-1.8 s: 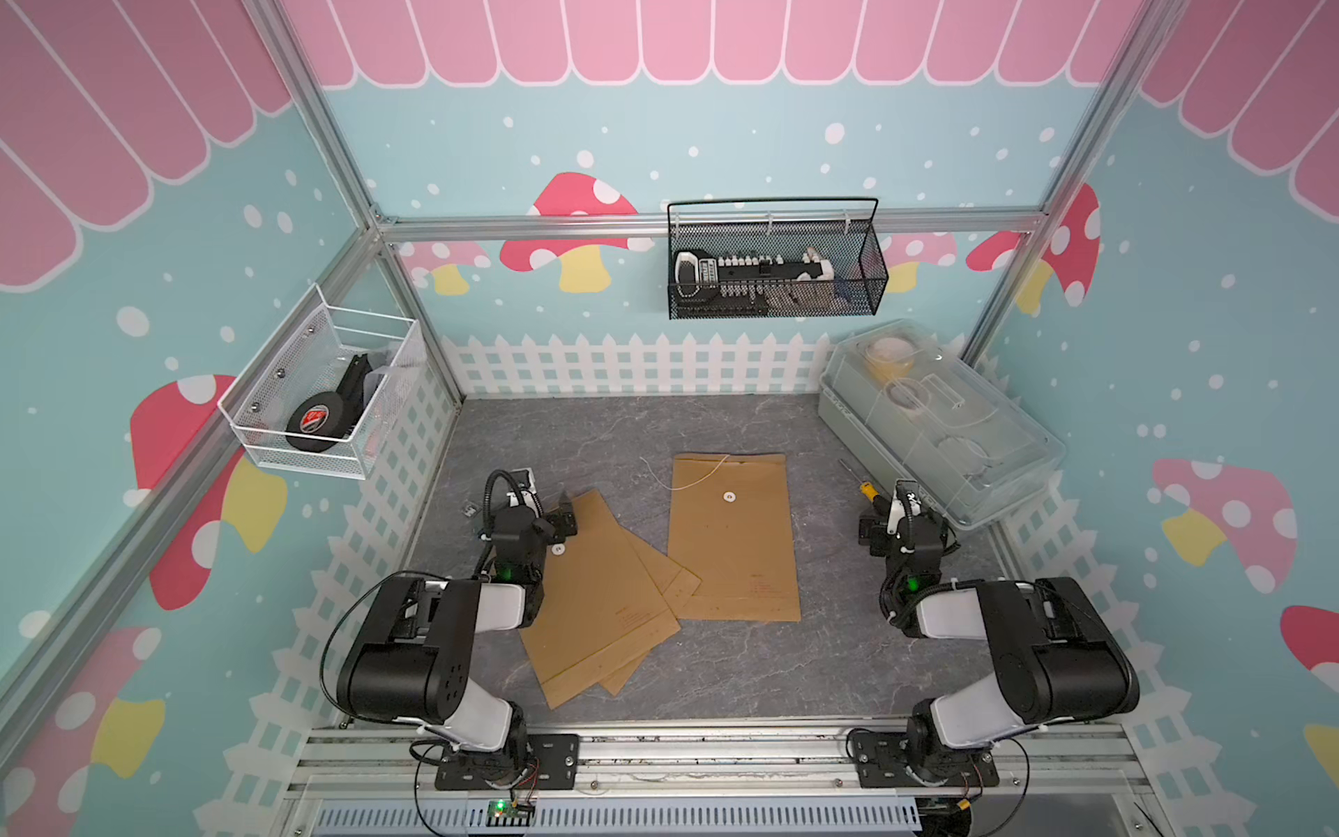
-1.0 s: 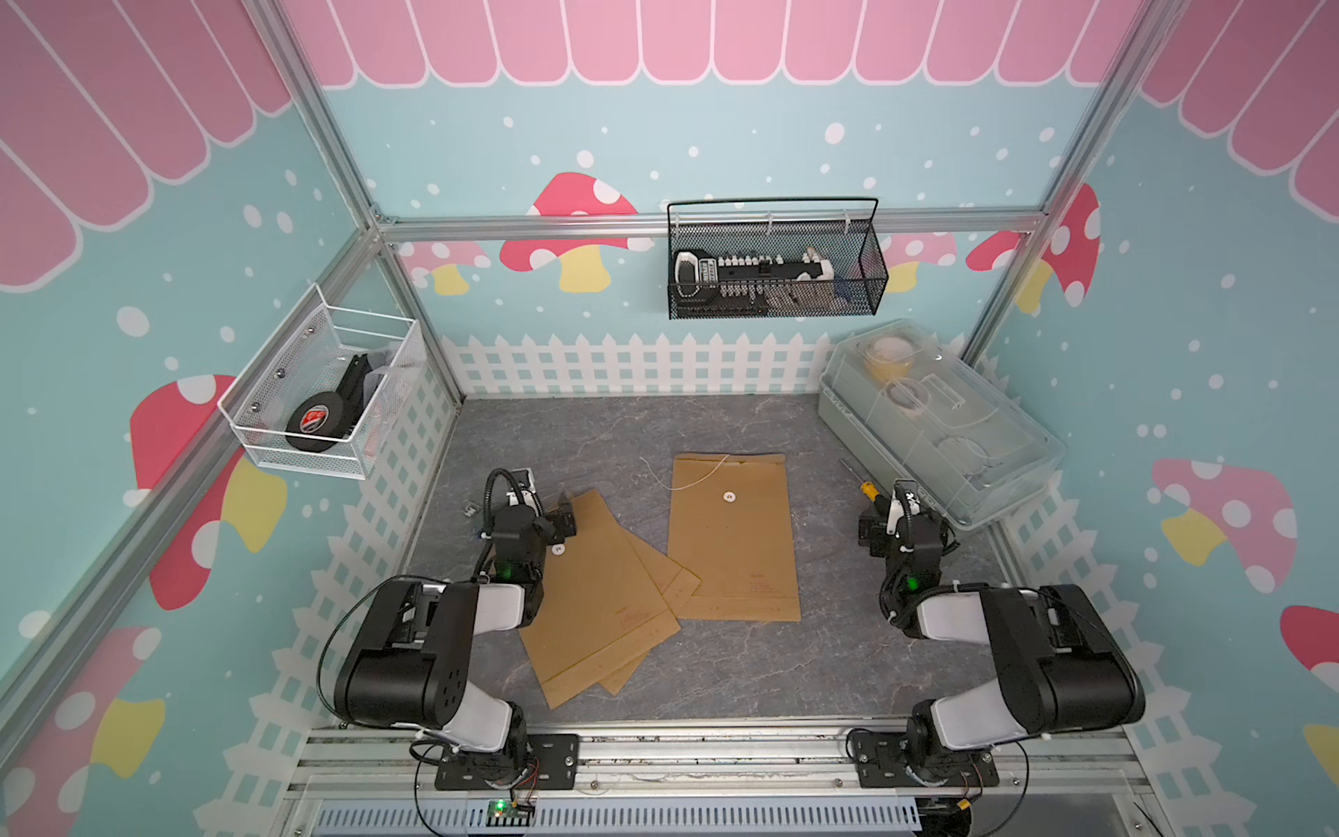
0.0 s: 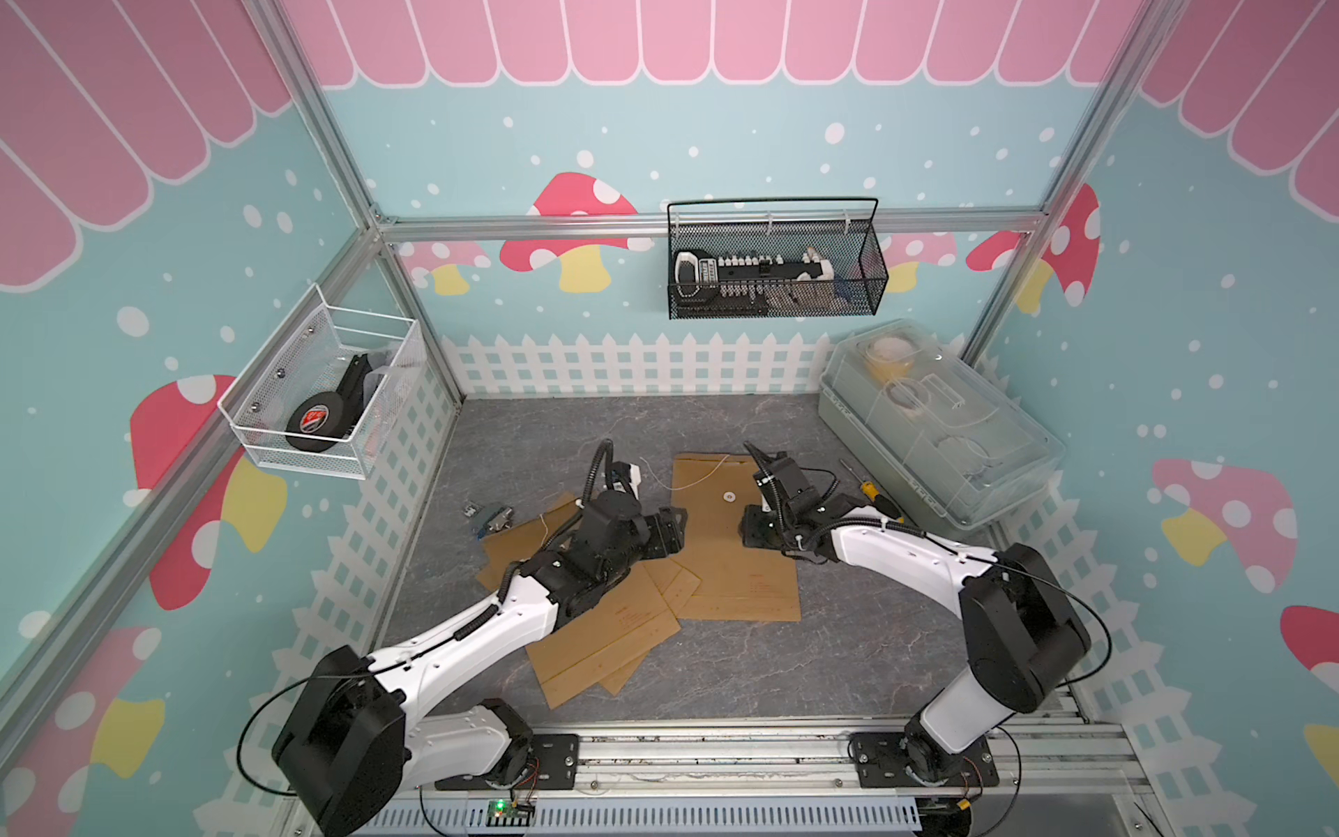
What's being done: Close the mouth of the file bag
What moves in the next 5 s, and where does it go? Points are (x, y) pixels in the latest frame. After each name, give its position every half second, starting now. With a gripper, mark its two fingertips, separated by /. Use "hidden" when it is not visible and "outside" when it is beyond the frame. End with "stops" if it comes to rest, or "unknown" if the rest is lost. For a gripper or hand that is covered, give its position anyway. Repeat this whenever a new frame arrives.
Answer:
brown string-tie file bag: (732, 536) (734, 536) (734, 536) (734, 536) (720, 536) (715, 538) (713, 538) (734, 472) (751, 406) (771, 363) (779, 352)
brown string-tie file bag: (575, 596) (565, 598) (551, 599) (538, 601) stops
brown string-tie file bag: (600, 598) (584, 598) (571, 601) stops
robot's left gripper: (645, 519)/(683, 513) (658, 586)/(681, 578) (625, 589)/(649, 579) (679, 532)/(710, 525) (688, 541)/(715, 535) (699, 541)/(720, 536) (711, 541)/(729, 536) (604, 428)/(626, 421) (588, 362)/(619, 358) (583, 317)/(614, 319) (649, 333)/(675, 353)
robot's right gripper: (741, 529)/(759, 531) (733, 551)/(743, 553) (800, 532)/(824, 539) (787, 539)/(809, 545) (761, 517)/(776, 524) (757, 529)/(767, 536) (752, 529)/(754, 530) (793, 459)/(794, 459) (802, 426)/(802, 426) (844, 390)/(844, 389) (839, 388)/(840, 387)

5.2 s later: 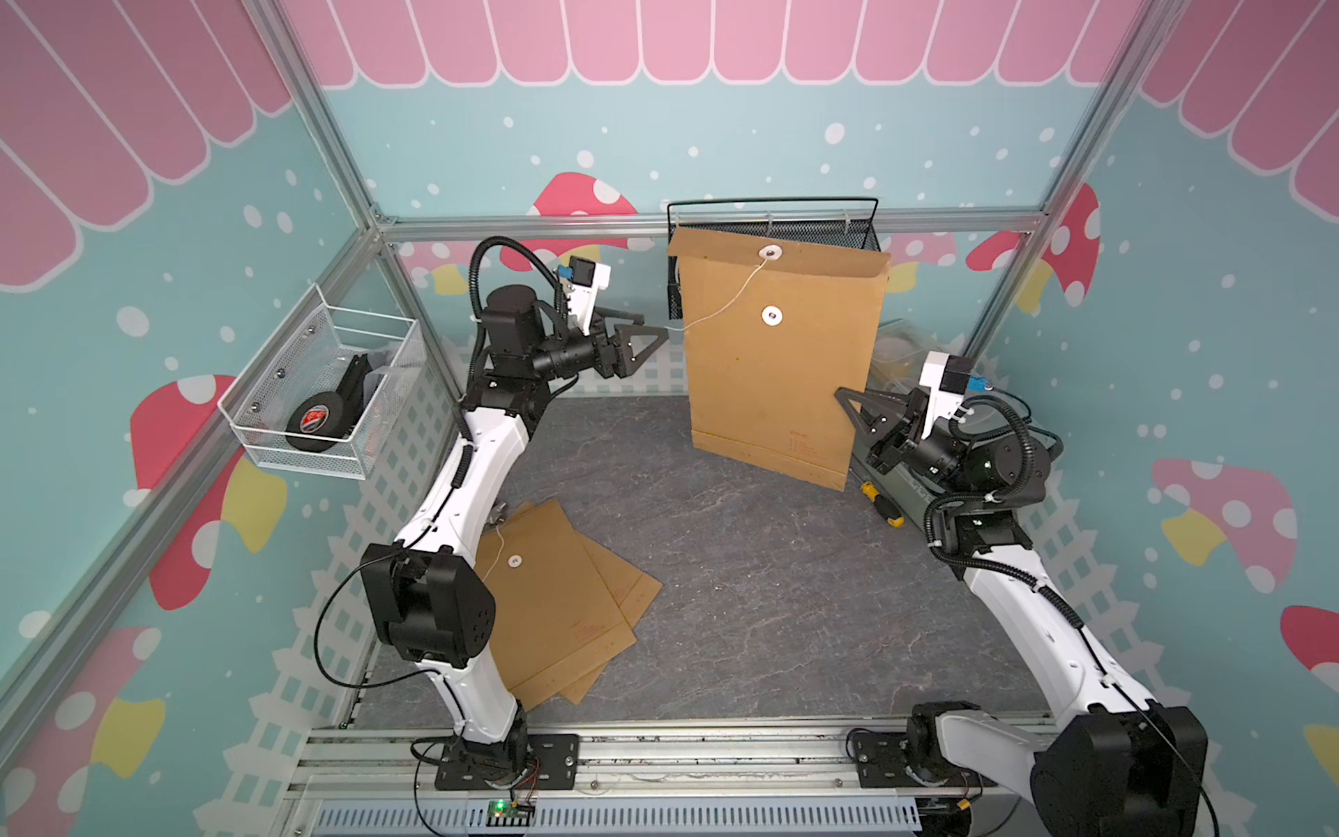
brown string-tie file bag: (776, 356) (774, 362) (780, 362) (766, 367) (762, 368) (758, 370) (734, 360) (725, 356) (739, 374) (736, 373) (720, 377)
robot's left gripper: (643, 320)/(665, 334) (639, 289)/(659, 305) (626, 332)/(650, 347) (696, 329)/(711, 349) (703, 323)/(705, 337) (704, 326)/(704, 326) (686, 332)/(686, 332) (697, 333)/(697, 333) (717, 347)/(717, 347) (720, 346)/(720, 346) (698, 340)/(698, 340)
robot's right gripper: (839, 389)/(839, 389) (836, 392)/(836, 392) (838, 390)/(838, 390) (827, 394)/(827, 393) (823, 396)/(823, 395) (822, 396)/(822, 396) (838, 408)/(856, 410) (767, 423)/(785, 419) (744, 421)/(762, 417) (746, 415)/(756, 413) (712, 448)/(713, 448)

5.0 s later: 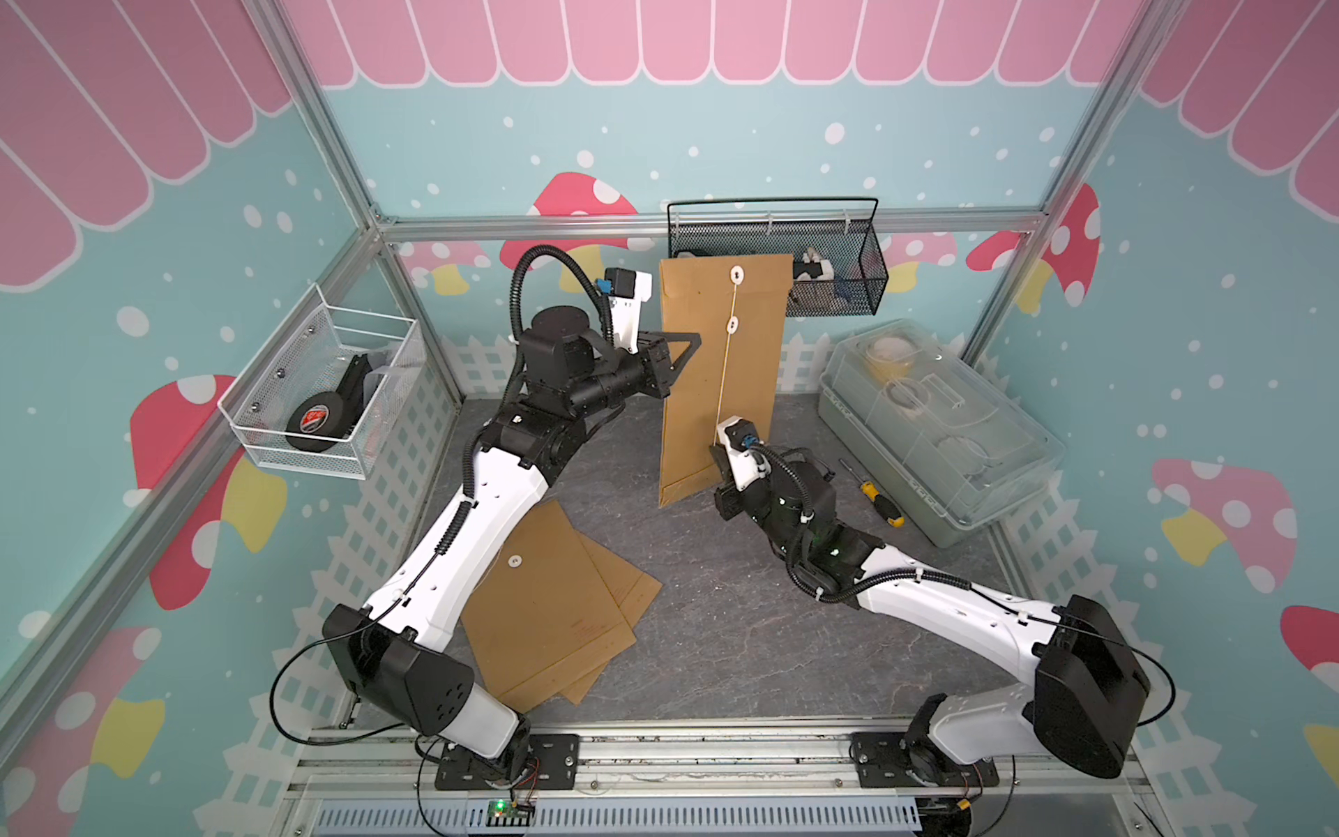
brown string-tie file bag: (720, 377) (724, 406) (730, 412) (727, 410) (711, 411) (707, 420) (705, 434) (708, 441) (716, 454) (727, 478) (730, 483)
robot's left gripper: (698, 340)/(698, 340) (708, 373)/(708, 374) (718, 385)/(718, 386) (713, 386)/(713, 386) (692, 375)/(693, 375) (686, 382)/(686, 382) (685, 397)/(685, 397) (685, 402)/(685, 402) (703, 420)/(703, 420) (715, 446)/(715, 446) (719, 448)/(719, 448)
robot's right gripper: (712, 448)/(713, 448) (679, 477)/(680, 476) (679, 479)/(680, 478) (701, 477)/(701, 476) (740, 467)/(740, 466) (776, 428)/(777, 428) (806, 403)/(807, 403) (817, 395)/(818, 395) (816, 370)/(817, 370) (812, 366)/(813, 366) (800, 365)/(801, 365)

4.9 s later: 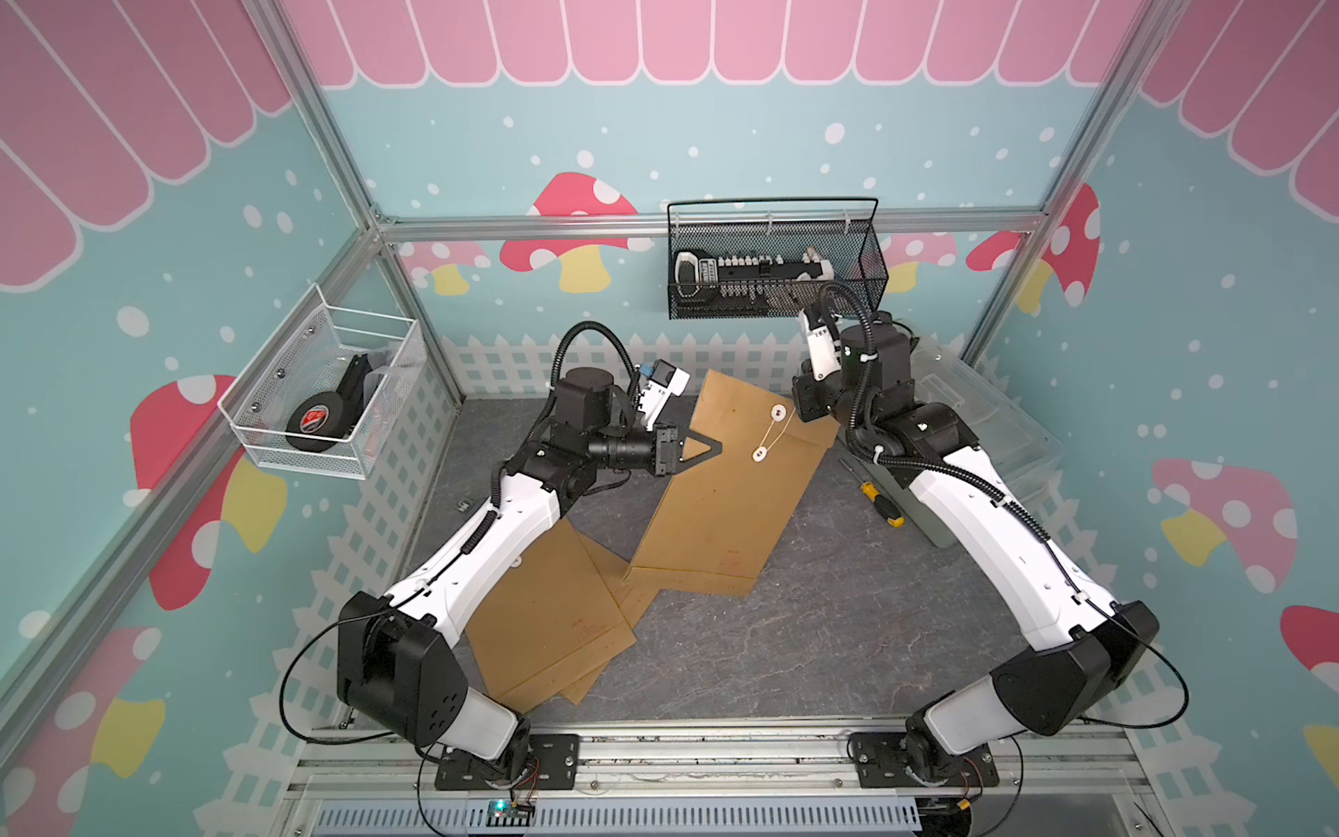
brown string-tie file bag: (730, 483) (730, 483) (728, 481) (718, 471) (707, 460) stops
robot's left gripper: (719, 448)/(719, 448) (725, 453)/(726, 453) (718, 445)/(718, 445) (706, 435)/(707, 435) (701, 432)/(701, 432) (695, 424)/(695, 424) (695, 423)/(695, 423) stops
robot's right gripper: (803, 366)/(804, 366) (783, 366)/(784, 366) (772, 363)/(773, 362) (745, 374)/(745, 374) (714, 408)/(715, 408) (731, 425)/(732, 424) (722, 422)/(725, 420) (721, 429)/(724, 428) (725, 429)/(725, 429) (748, 424)/(749, 424) (756, 421)/(757, 421)

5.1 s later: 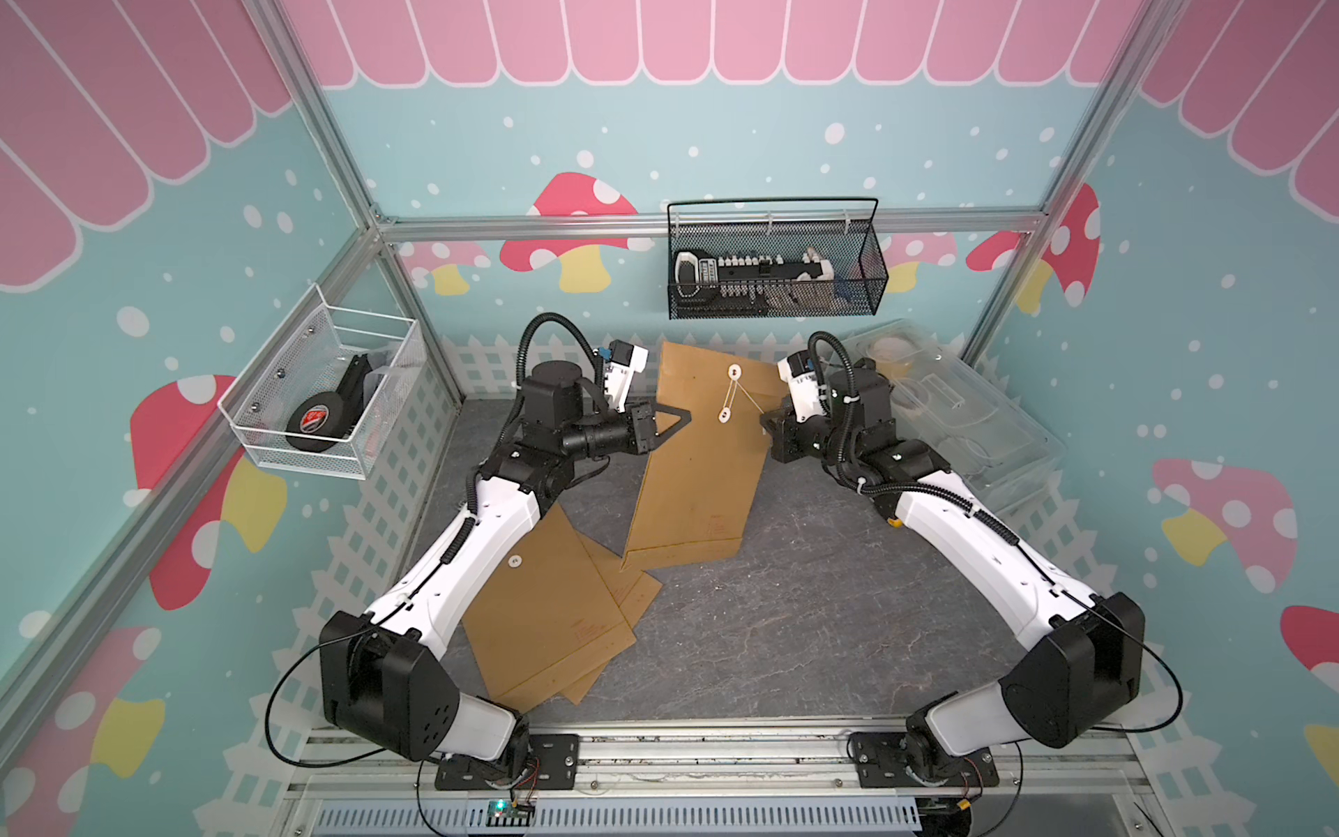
robot's left gripper: (688, 416)/(688, 416) (697, 427)/(697, 427) (708, 438)/(708, 438) (708, 439)/(709, 439) (707, 439)/(708, 439) (708, 440)/(708, 440) (701, 433)/(701, 433) stops
robot's right gripper: (762, 419)/(762, 418) (783, 392)/(784, 392) (788, 371)/(788, 371) (778, 371)/(779, 370) (765, 374)/(765, 374) (740, 388)/(741, 388) (729, 417)/(729, 416) (735, 419)/(738, 418) (744, 416)/(745, 415) (759, 412)/(759, 412) (777, 399)/(777, 399)

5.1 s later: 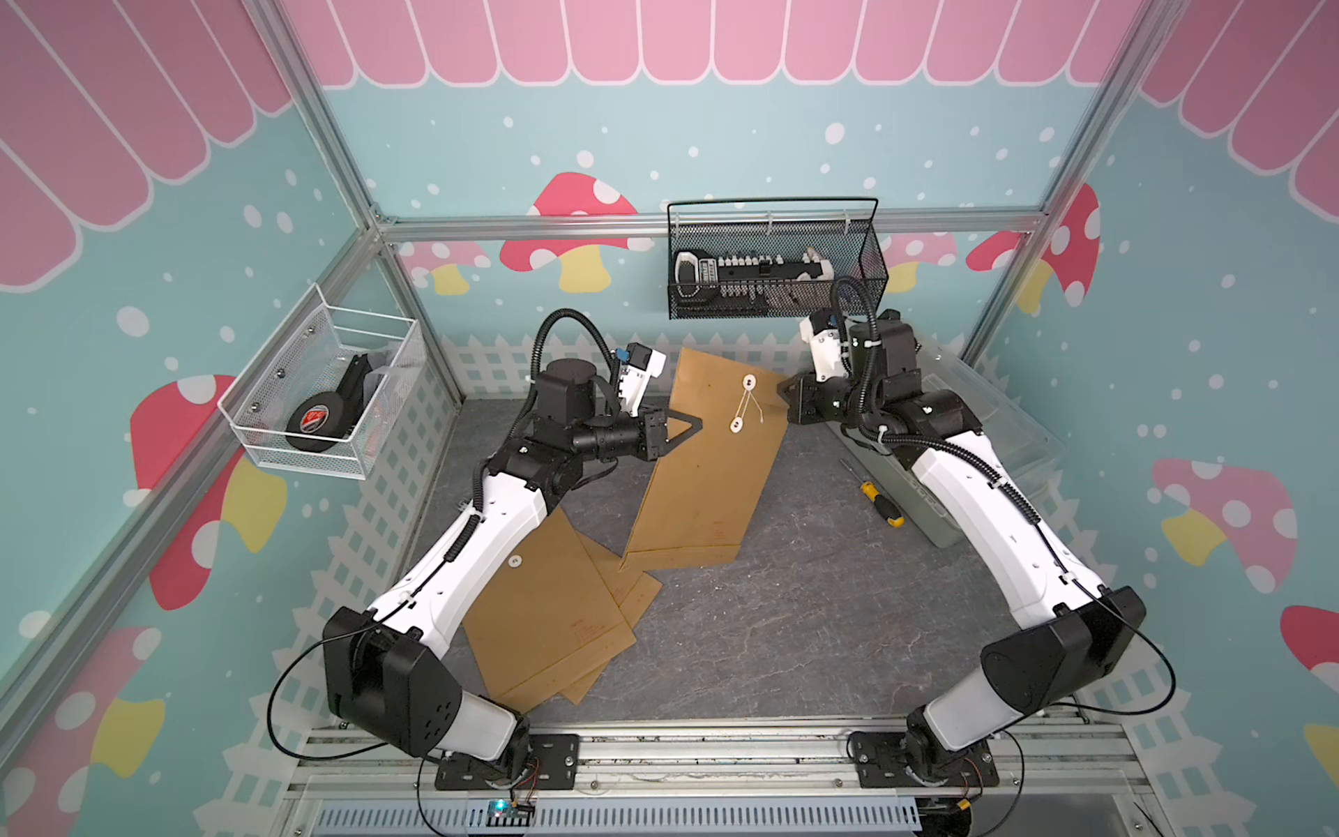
brown string-tie file bag: (705, 458) (727, 475) (784, 513) (824, 541) (822, 552) stops
brown string-tie file bag: (538, 601) (538, 601) (538, 601) (538, 601) (538, 601) (538, 601) (538, 601) (537, 600) (535, 596) (536, 591) (552, 569)
robot's left gripper: (699, 424)/(700, 424) (703, 419)/(703, 419) (760, 476)/(760, 476) (787, 488)/(787, 488) (747, 511)/(776, 500) (623, 482)/(657, 471) (524, 542)/(556, 519) (533, 586)/(557, 560) (548, 583)/(567, 557) (553, 584)/(573, 558) (541, 497)/(569, 475)
robot's right gripper: (779, 389)/(779, 389) (789, 403)/(796, 402) (820, 411)/(829, 410) (821, 419)/(829, 419) (807, 426)/(819, 426) (756, 478)/(773, 479) (617, 556)/(629, 554) (591, 579)/(605, 577) (586, 584)/(600, 584) (587, 583)/(587, 583) (602, 542)/(602, 542)

